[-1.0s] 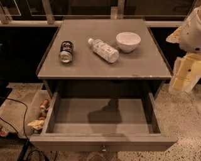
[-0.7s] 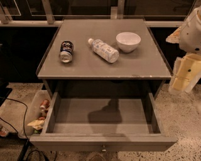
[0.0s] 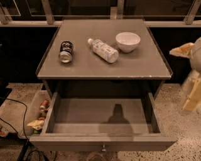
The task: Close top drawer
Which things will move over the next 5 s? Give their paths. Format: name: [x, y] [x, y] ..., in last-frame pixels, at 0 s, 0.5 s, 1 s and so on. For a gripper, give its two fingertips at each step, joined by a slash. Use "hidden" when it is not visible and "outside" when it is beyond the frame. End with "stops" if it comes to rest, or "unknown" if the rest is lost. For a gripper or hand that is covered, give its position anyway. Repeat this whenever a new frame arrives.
gray top drawer: [103, 113] [103, 113] [103, 113] [103, 113] [103, 113] [103, 113] [103, 113] [103, 113] [103, 113] [103, 112] [103, 109]
yellow-fingered robot gripper: [170, 53]/[185, 112] [168, 82]/[178, 122] [165, 110]/[167, 121] [159, 127]/[162, 135] [154, 143]/[156, 149] [148, 157]/[150, 159] [142, 157]/[144, 160] [139, 152]/[141, 157] [141, 147]/[143, 152] [141, 145]/[143, 153] [141, 139]/[144, 157]

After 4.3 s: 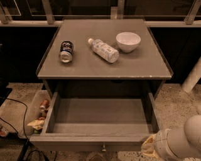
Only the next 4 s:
gray top drawer: [103, 113] [103, 110] [104, 106] [104, 101] [104, 97] [104, 92] [104, 87] stops
yellow-fingered robot gripper: [141, 147]/[143, 152] [141, 141]/[144, 155] [141, 134]/[145, 159] [139, 126]/[142, 153] [136, 119]/[135, 126] [136, 113]/[135, 117] [136, 109]/[135, 111] [136, 108]/[136, 114] [136, 105]/[135, 121]

